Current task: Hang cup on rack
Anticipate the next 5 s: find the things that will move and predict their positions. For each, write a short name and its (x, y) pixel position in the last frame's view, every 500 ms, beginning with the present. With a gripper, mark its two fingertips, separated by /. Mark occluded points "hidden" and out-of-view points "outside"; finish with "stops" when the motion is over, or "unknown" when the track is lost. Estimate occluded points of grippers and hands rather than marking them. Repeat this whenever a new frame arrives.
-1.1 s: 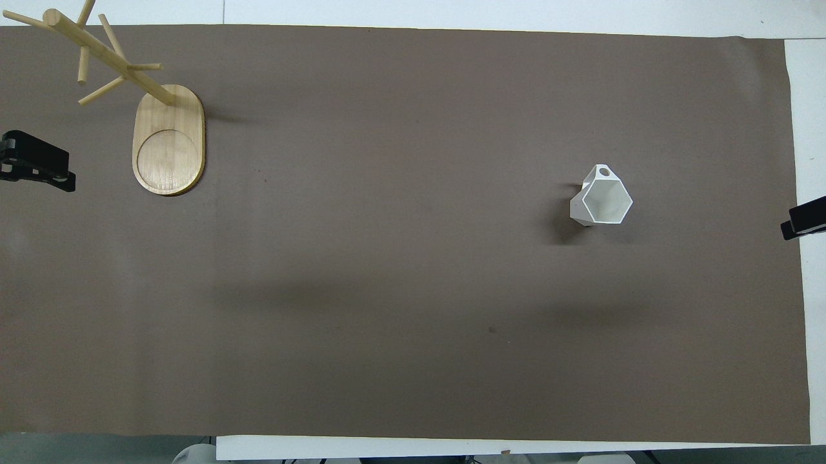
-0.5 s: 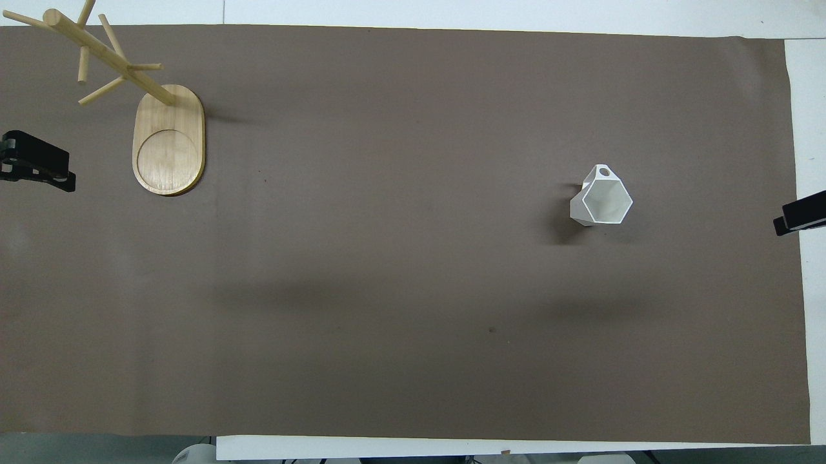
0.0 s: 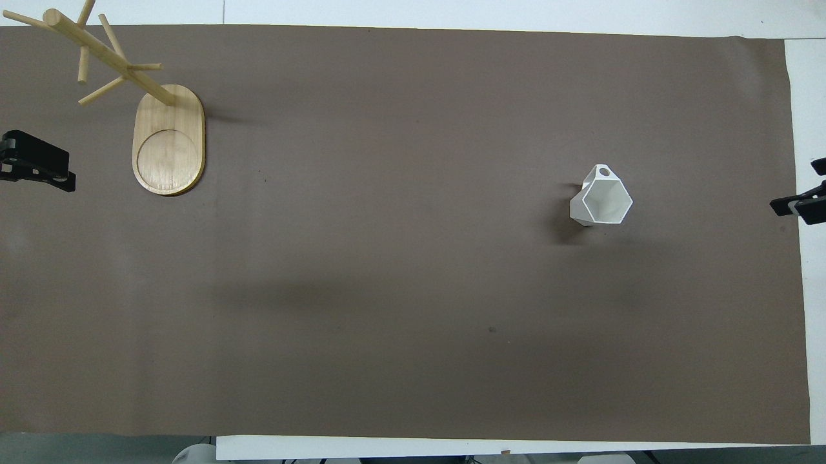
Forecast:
white hexagonal cup: (601, 197) (601, 197) (601, 197) (600, 198) (598, 199) (586, 198) (515, 157) (397, 170) (370, 168) stops
robot's left gripper: (65, 183)/outside (65, 183)/outside (65, 182)/outside (65, 183)/outside (65, 182)/outside (65, 183)/outside (81, 187)/(2, 192) (243, 149)/(180, 169) (331, 172)/(276, 192) (354, 165)/(305, 185) (356, 177)/(341, 183)
robot's right gripper: (813, 167)/(776, 205) (730, 167)/(725, 214) (634, 180)/(633, 224) (599, 182)/(602, 228) (581, 186)/(585, 232) (563, 186)/(567, 228) (493, 147)/(493, 188) (384, 161)/(378, 201) (370, 154)/(361, 196) stops

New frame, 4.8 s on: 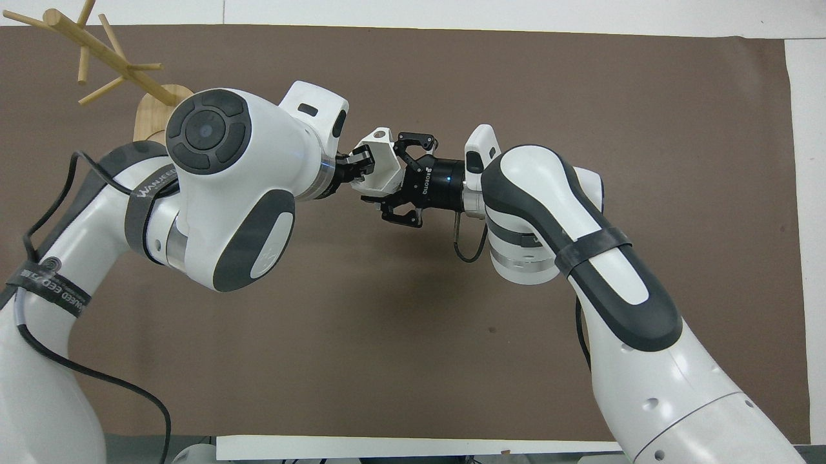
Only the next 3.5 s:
white hexagonal cup: (376, 165) (373, 163) (358, 150) (262, 94) (203, 88) (165, 93) (166, 75) (156, 94)
robot's left gripper: (358, 173)/(330, 185) (353, 178)/(351, 179) (341, 167)/(339, 168) (237, 114)/(236, 116) (180, 108)/(179, 110) (144, 112)/(143, 114) (135, 122)/(116, 145) (73, 179)/(8, 202)
robot's right gripper: (371, 153)/(363, 195) (372, 152)/(363, 196) (444, 126)/(437, 178) (616, 123)/(613, 177) (755, 149)/(732, 197) outside/(766, 228) outside/(784, 241) outside/(780, 230)

